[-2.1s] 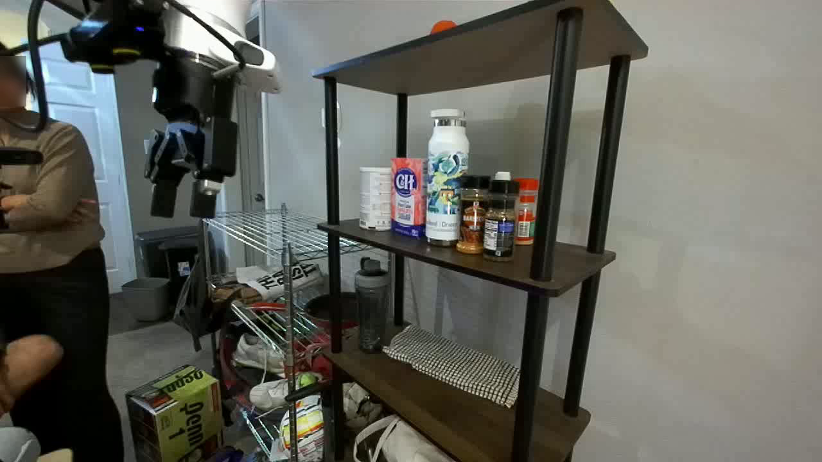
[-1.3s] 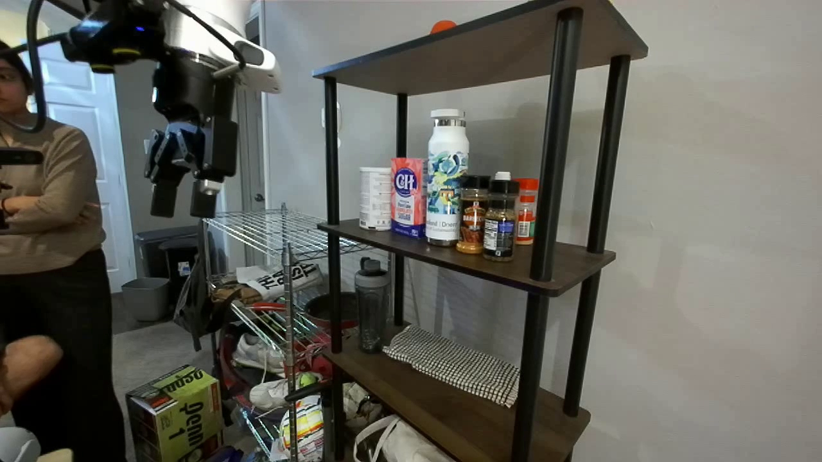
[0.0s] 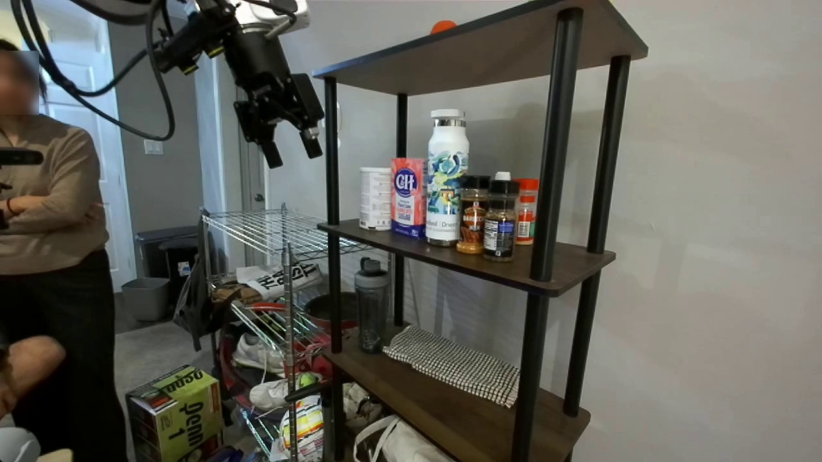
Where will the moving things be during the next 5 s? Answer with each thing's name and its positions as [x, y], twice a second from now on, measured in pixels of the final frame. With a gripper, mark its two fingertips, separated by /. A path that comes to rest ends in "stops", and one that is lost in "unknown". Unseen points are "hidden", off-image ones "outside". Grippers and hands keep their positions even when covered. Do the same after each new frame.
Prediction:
gripper: [315, 157]/[280, 167] [315, 155]/[280, 165] [330, 170]/[299, 174] [336, 190]/[318, 185] [330, 202]/[329, 186] [335, 198]/[337, 176] [334, 199]/[337, 176] [329, 208]/[345, 181] [328, 217]/[357, 191] [343, 198]/[375, 171] [361, 184]/[390, 153]

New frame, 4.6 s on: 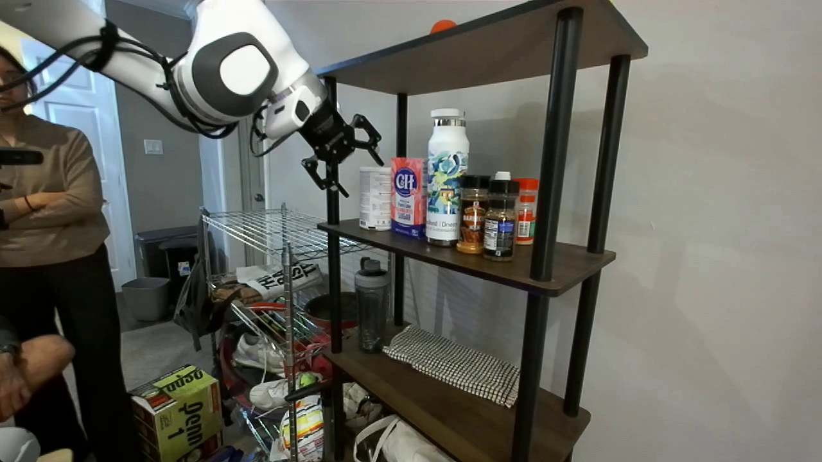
gripper: [348, 195]/[380, 167] [363, 183]/[392, 151] [368, 175]/[394, 143] [371, 173]/[396, 140] [375, 175]/[400, 142] [387, 175]/[412, 142] [387, 173]/[411, 140] [387, 179]/[411, 147] [393, 184]/[417, 153] [401, 189]/[426, 159] [402, 189]/[427, 159]

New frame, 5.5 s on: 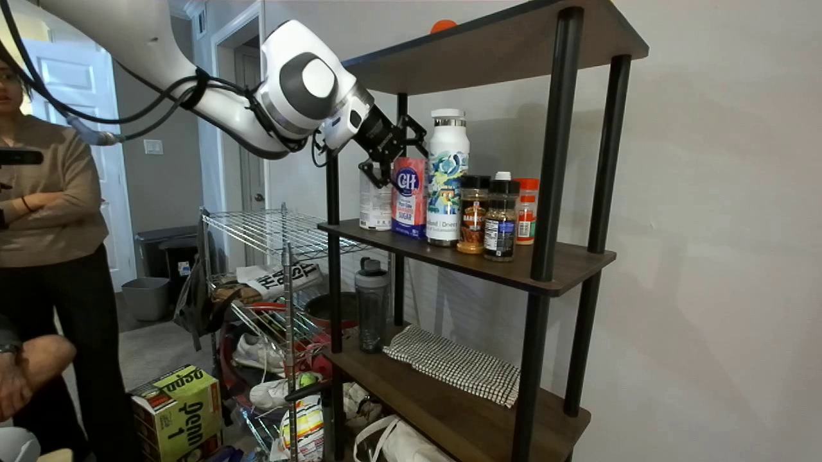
gripper: [403, 190]/[428, 159] [402, 190]/[427, 159] [399, 190]/[424, 160] [394, 190]/[420, 159] [386, 190]/[412, 158] [379, 191]/[405, 159] [377, 192]/[403, 159] [378, 191]/[403, 158] [380, 191]/[406, 158] stops

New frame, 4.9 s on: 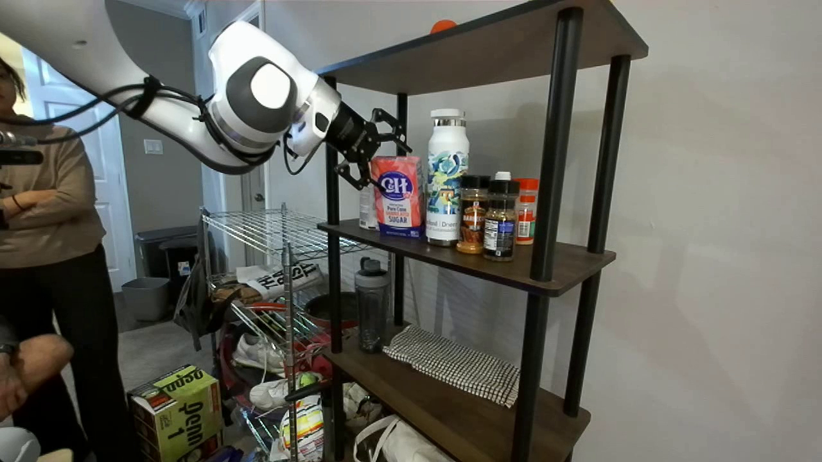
gripper: [385, 188]/[409, 153] [382, 194]/[406, 159] [382, 194]/[405, 159] [385, 183]/[404, 146] [385, 184]/[400, 147] [388, 181]/[400, 143] [395, 174]/[404, 138] [396, 176]/[404, 142] [391, 180]/[399, 149] stops

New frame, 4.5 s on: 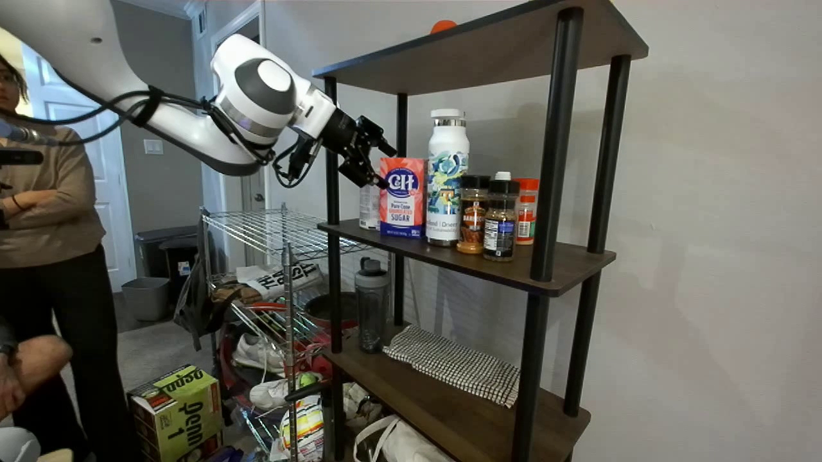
gripper: [387, 185]/[394, 156] [388, 185]/[395, 156] [390, 185]/[398, 156] [396, 186]/[404, 156] [396, 186]/[404, 156] [397, 178]/[406, 147] [395, 177]/[405, 148] [392, 183]/[404, 155] [392, 178]/[404, 151] [403, 178]/[417, 152] [406, 187]/[421, 162]

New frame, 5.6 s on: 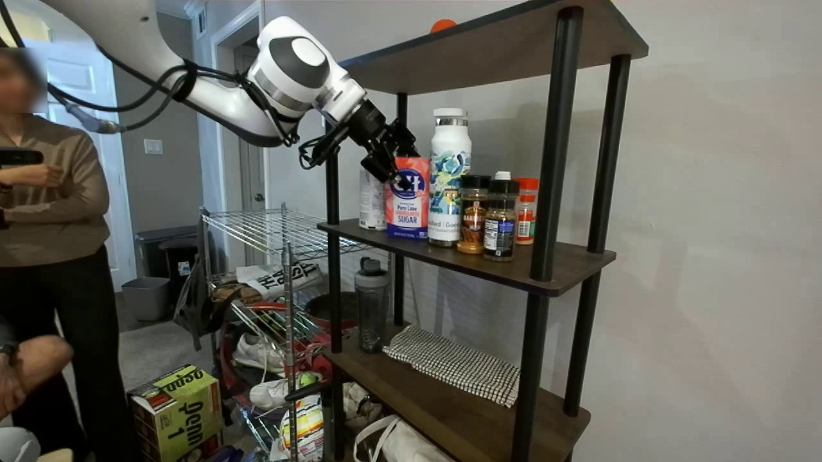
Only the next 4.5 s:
pink C&H sugar box: [407, 199] [410, 196] [410, 196] [400, 193] [390, 190] [383, 188] [374, 196] [369, 203] [371, 211] [374, 221]
gripper: [410, 187]/[423, 166] [416, 186]/[422, 176] [416, 186]/[422, 176] [408, 184]/[414, 175] [393, 177]/[399, 167] [385, 175]/[393, 165] [376, 181]/[384, 172] [369, 186]/[378, 177] [370, 192]/[381, 183] [373, 209]/[384, 200]

